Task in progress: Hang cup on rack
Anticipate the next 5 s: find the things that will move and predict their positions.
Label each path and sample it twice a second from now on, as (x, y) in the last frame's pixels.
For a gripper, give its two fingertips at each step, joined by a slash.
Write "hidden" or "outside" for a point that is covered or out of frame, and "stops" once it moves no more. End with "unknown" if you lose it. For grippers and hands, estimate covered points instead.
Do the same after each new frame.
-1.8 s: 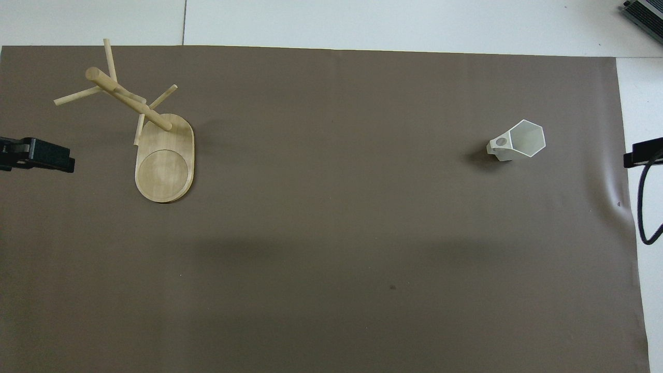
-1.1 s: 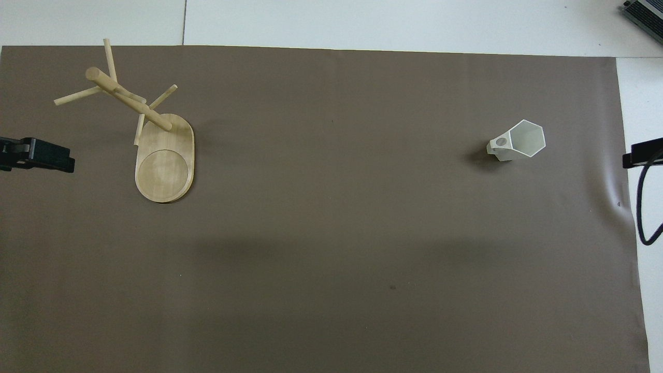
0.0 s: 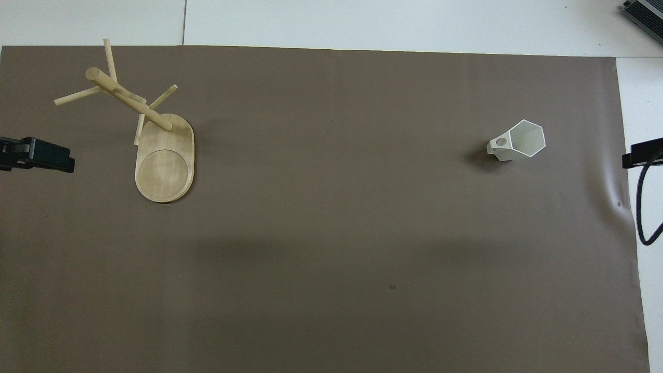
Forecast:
robot's left gripper: (68, 164)/(8, 163) (68, 164)/(8, 163) (68, 164)/(8, 163) (68, 164)/(8, 163) (68, 164)/(8, 163) (68, 164)/(8, 163) (68, 164)/(8, 163) (68, 164)/(8, 163) (66, 215)/(5, 214) stops
robot's right gripper: outside/(628, 161) outside/(628, 161) outside/(627, 162) outside/(627, 162) outside/(626, 160) outside/(617, 146) (627, 133)/(580, 130) (587, 122)/(545, 121) (572, 129)/(532, 129) (567, 133)/(528, 135) (566, 134)/(527, 137)

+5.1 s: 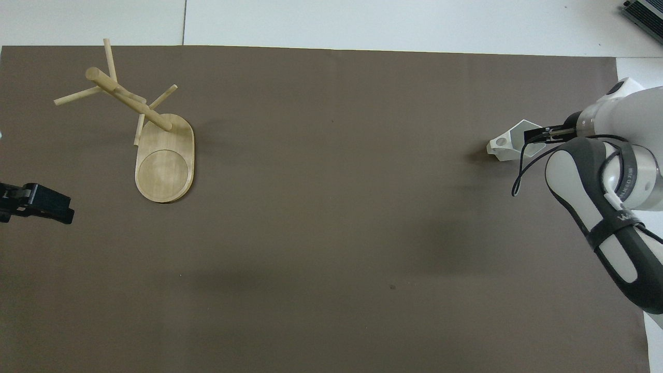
white faceted cup: (517, 141) (517, 141) (517, 141) (518, 141) (519, 140) (520, 139) (517, 135) (503, 125) (474, 120) (427, 120) (374, 112)
robot's left gripper: (66, 217)/(6, 216) (66, 217)/(6, 216) (66, 217)/(6, 216) (66, 217)/(6, 216) (66, 217)/(6, 216) (66, 216)/(6, 216) (64, 190)/(3, 189) (64, 183)/(4, 182) (77, 184)/(19, 187) (112, 197)/(60, 217) (152, 198)/(121, 243)
robot's right gripper: (566, 134)/(527, 137) (555, 137)/(530, 140) (549, 138)/(535, 139) (545, 138)/(538, 139) (541, 138)/(539, 138) (541, 137)/(539, 137) (541, 134)/(540, 134) (528, 123)/(527, 123) (503, 116)/(501, 116) (450, 120)/(449, 120) (404, 115)/(403, 115)

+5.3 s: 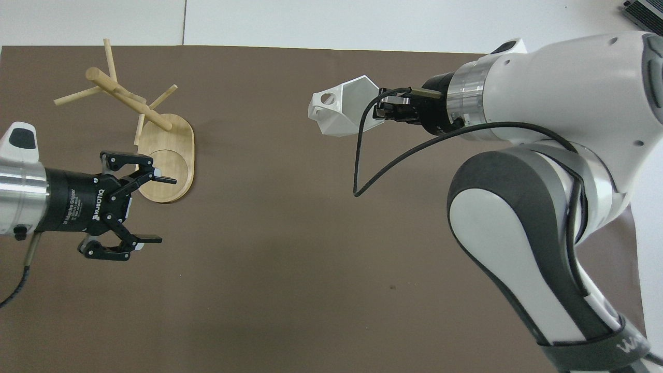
white faceted cup: (345, 107) (308, 114) (266, 142) (253, 154) (252, 155) (252, 155) (251, 155) (249, 155) (246, 152) (237, 144) (226, 135)
robot's left gripper: (169, 182)/(154, 236) (198, 166)/(200, 219) (207, 136)/(219, 182) (226, 133)/(241, 179) (236, 138)/(248, 183) (239, 142)/(249, 188) (245, 148)/(252, 182) (245, 148)/(252, 182) (241, 146)/(249, 180) (227, 143)/(238, 173) (207, 136)/(224, 161)
robot's right gripper: (379, 112)/(377, 111) (343, 122)/(341, 122) (297, 147)/(295, 147) (285, 160)/(283, 160) (286, 160)/(284, 159) (284, 159)/(282, 159) (284, 158)/(282, 158) (284, 158)/(282, 158) (294, 158)/(276, 155) (313, 158)/(268, 150) (323, 150)/(279, 140)

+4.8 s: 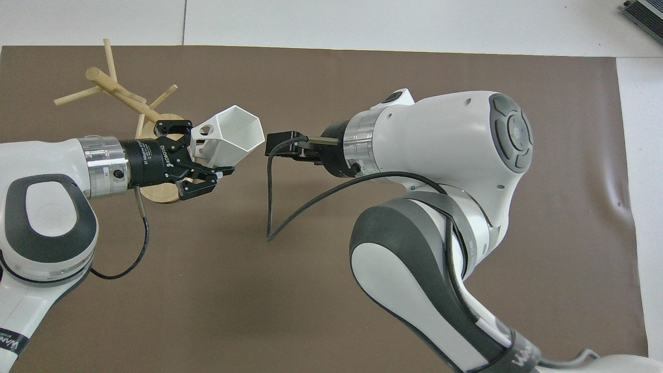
white faceted cup: (229, 137) (219, 132) (199, 124) (179, 114) (175, 107) (175, 106) (173, 104) (170, 101) (167, 100) (159, 99) (153, 98)
robot's left gripper: (211, 135)/(226, 161) (199, 136)/(219, 157) (185, 133)/(205, 152) (172, 129)/(194, 145) (164, 121)/(189, 135) (169, 121)/(194, 134) (164, 119)/(190, 132) (161, 116)/(187, 129) (159, 115)/(185, 127) (154, 115)/(180, 125) (150, 115)/(176, 123)
robot's right gripper: (317, 155)/(272, 146) (352, 131)/(310, 119) (433, 98)/(391, 85) (500, 91)/(458, 83) (560, 106)/(516, 99) (608, 128)/(561, 122) (619, 153)/(572, 147) (627, 173)/(576, 169) (636, 182)/(582, 177) (648, 182)/(593, 176) (657, 182)/(602, 175)

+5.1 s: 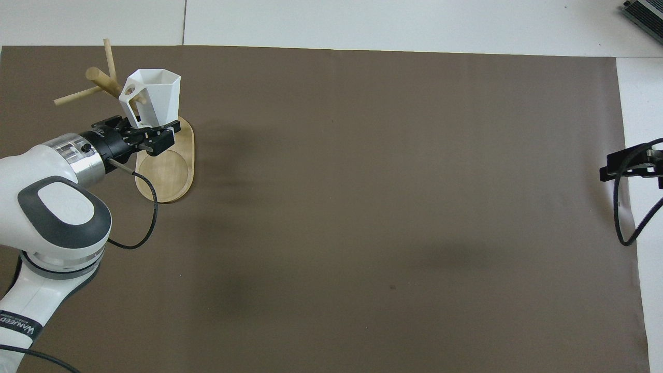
robot's left gripper: (149, 115)/(175, 122) (147, 115)/(173, 121) (139, 115)/(175, 123) (136, 119)/(169, 131) (119, 118)/(153, 134) (111, 124)/(140, 160) (101, 135)/(99, 189) (96, 152)/(60, 190) (80, 192)/(25, 200) (62, 188)/outside (63, 175)/(2, 178)
robot's right gripper: (660, 182)/(605, 175) outside/(613, 175) outside/(629, 165) outside/(629, 164) (662, 164)/(607, 161) (660, 161)/(603, 158) outside/(613, 159) outside/(623, 158) stops

